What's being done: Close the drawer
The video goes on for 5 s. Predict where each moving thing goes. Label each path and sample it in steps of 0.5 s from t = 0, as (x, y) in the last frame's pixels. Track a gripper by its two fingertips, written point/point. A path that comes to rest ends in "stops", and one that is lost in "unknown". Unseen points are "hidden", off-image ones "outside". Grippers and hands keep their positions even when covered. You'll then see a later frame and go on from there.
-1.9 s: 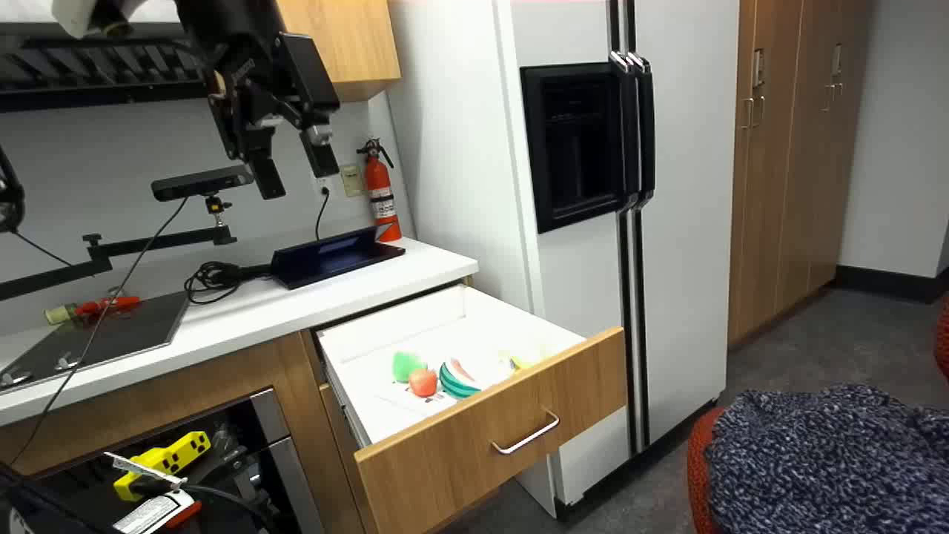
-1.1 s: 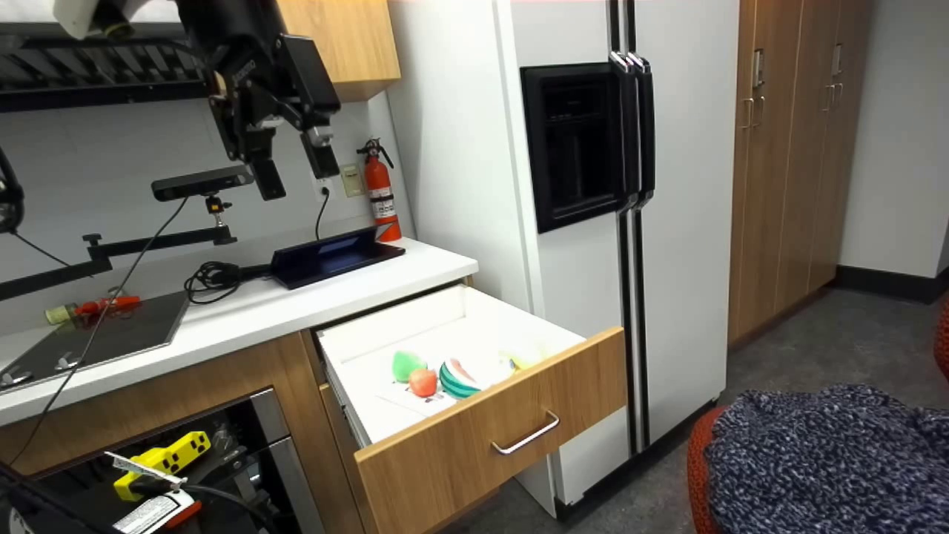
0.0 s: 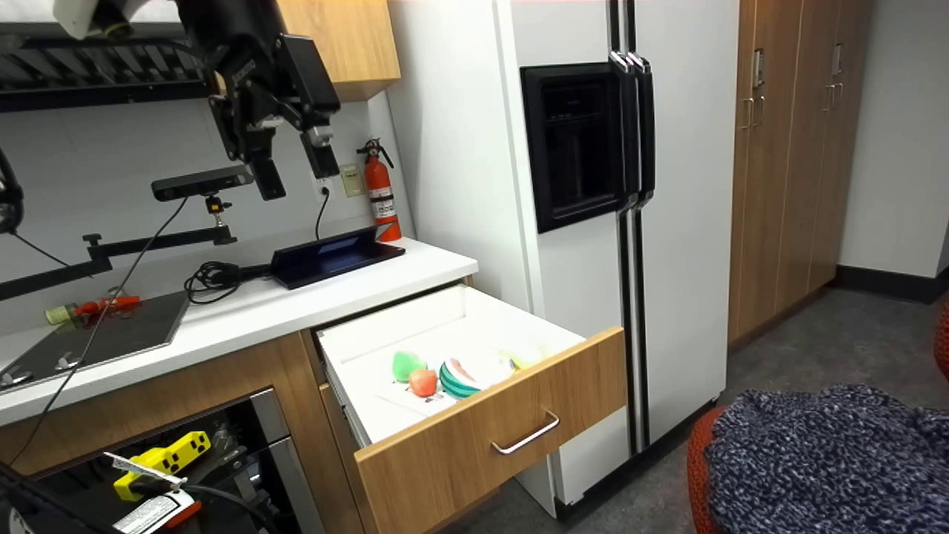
gripper: (327, 174)/(279, 196) (327, 174)/(279, 196) (327, 174)/(279, 196) (327, 174)/(279, 196) (327, 174)/(279, 196) (327, 174)/(279, 196) (327, 174)/(279, 196) (327, 174)/(279, 196) (328, 175)/(279, 197) (349, 204)/(308, 218) (367, 231)/(328, 238)

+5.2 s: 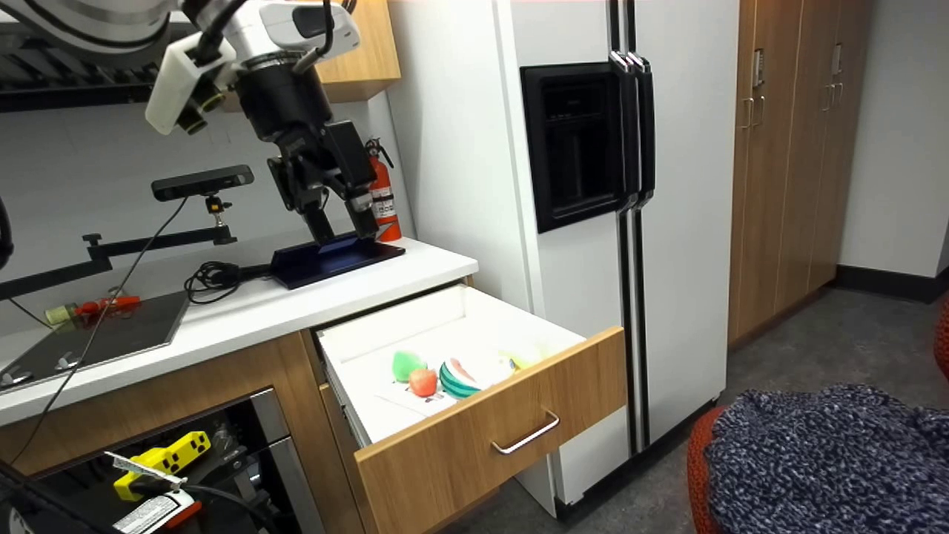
wooden drawer with metal handle: (466, 398) (466, 398) (466, 398) (466, 398) (466, 398) (466, 398) (466, 398) (460, 395) (443, 380) (430, 368) (427, 365)
green toy fruit: (408, 366) (408, 366) (408, 366) (408, 366) (408, 366) (408, 366) (408, 366) (404, 364) (392, 349) (383, 338) (381, 337)
red toy apple: (423, 383) (423, 383) (423, 383) (423, 383) (423, 383) (423, 383) (423, 383) (419, 379) (405, 363) (393, 350) (390, 347)
toy watermelon slice: (460, 380) (460, 380) (460, 380) (460, 380) (460, 380) (460, 380) (460, 380) (455, 376) (437, 359) (421, 345) (418, 343)
pale yellow toy food: (519, 359) (519, 359) (519, 359) (519, 359) (519, 359) (519, 359) (519, 359) (514, 355) hidden (464, 322) (464, 322)
gripper: (369, 233)/(329, 241) (420, 235)/(374, 244) (515, 254)/(459, 260) (563, 307)/(506, 307) (572, 328)/(515, 324) (586, 432)/(530, 408) (569, 420)/(543, 405) (538, 396)/(537, 396) (492, 362)/(492, 362) (432, 333)/(432, 333) (438, 328)/(438, 328)

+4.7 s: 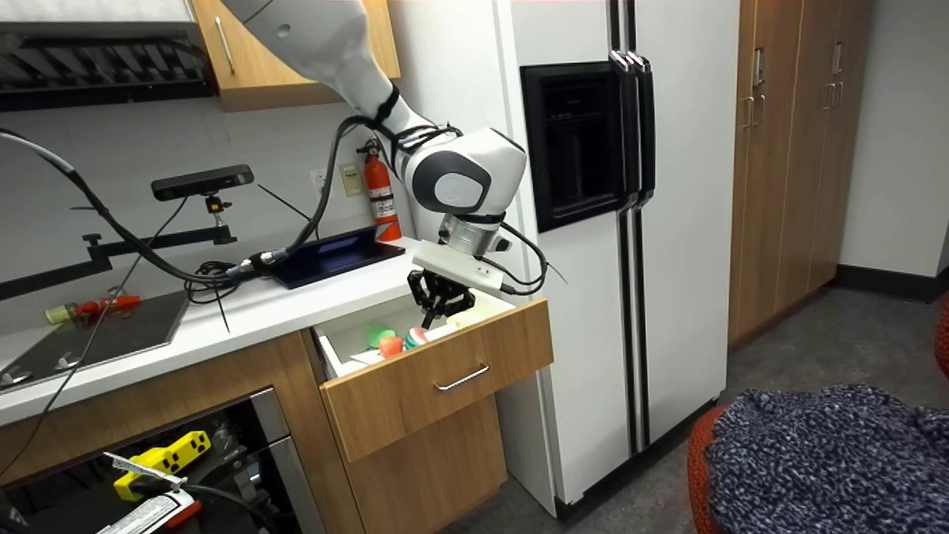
wooden drawer with metal handle: (427, 365) (427, 365) (427, 365) (427, 365) (427, 365) (427, 365) (427, 365) (427, 365) (420, 356) (410, 346) (403, 339)
red toy apple: (390, 347) (390, 347) (390, 347) (390, 347) (390, 347) (390, 347) (390, 347) (390, 347) (384, 340) (374, 331) (368, 325)
toy watermelon slice: (418, 343) (418, 343) (418, 343) (418, 343) (418, 343) (418, 343) (418, 343) (418, 343) (411, 335) (400, 325) hidden
pale yellow toy food: (464, 322) (464, 322) (464, 322) (464, 322) (464, 322) (464, 322) (464, 322) (464, 322) (454, 316) (440, 308) (430, 302)
gripper: (426, 328)/(426, 328) (452, 333)/(452, 333) (485, 349)/(484, 348) (484, 350)/(483, 350) (481, 351)/(481, 351) (481, 351)/(481, 351) (481, 355)/(481, 355) (487, 345)/(486, 345) (480, 333)/(480, 333) (459, 315)/(458, 315) (436, 299)/(436, 299)

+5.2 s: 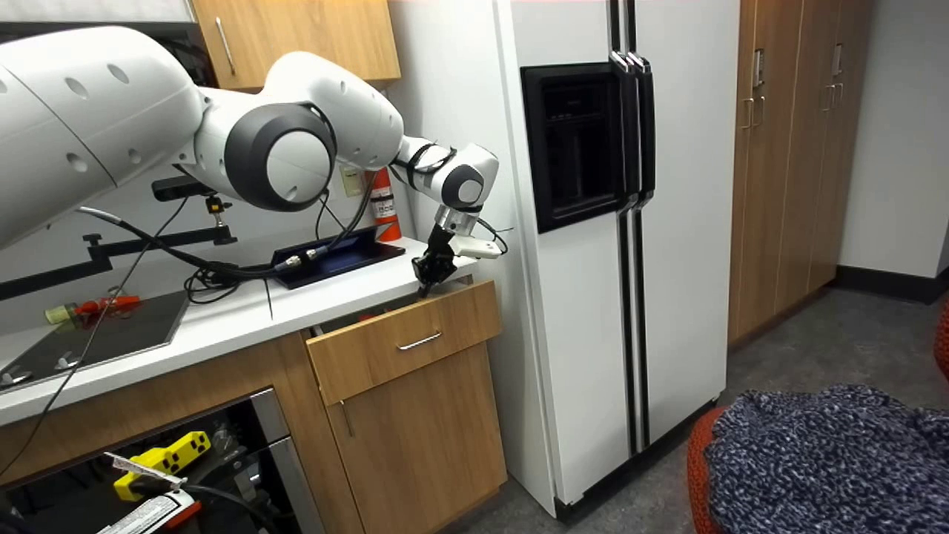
gripper: (423, 297)/(423, 297) (415, 291)/(415, 291) (432, 287)/(432, 287) (448, 293)/(448, 293) (447, 293)/(446, 293) (444, 300)/(444, 300) (442, 305)/(441, 305) (439, 303)/(439, 303) (439, 294)/(439, 294) (430, 269)/(430, 269) (428, 242)/(428, 242)

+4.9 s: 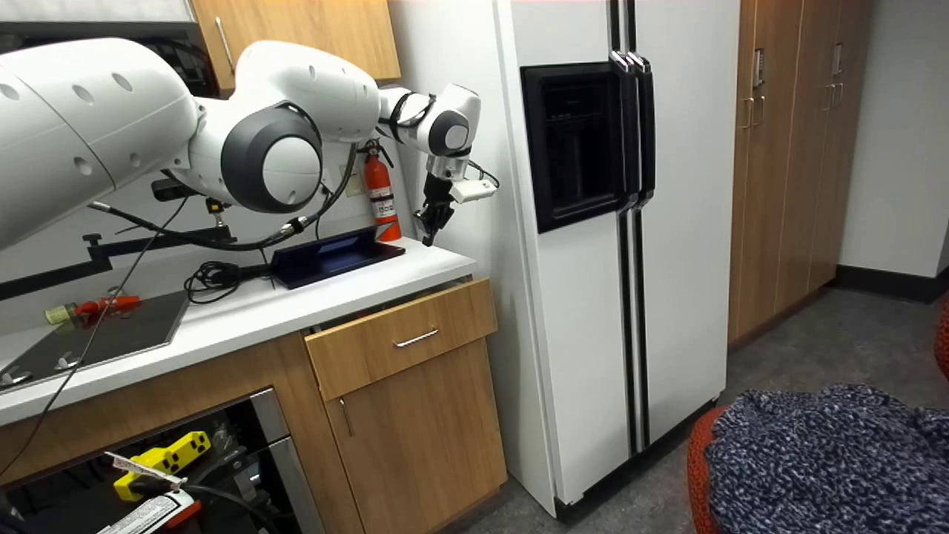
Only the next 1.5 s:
gripper: (429, 245)/(429, 245) (422, 226)/(422, 226) stops

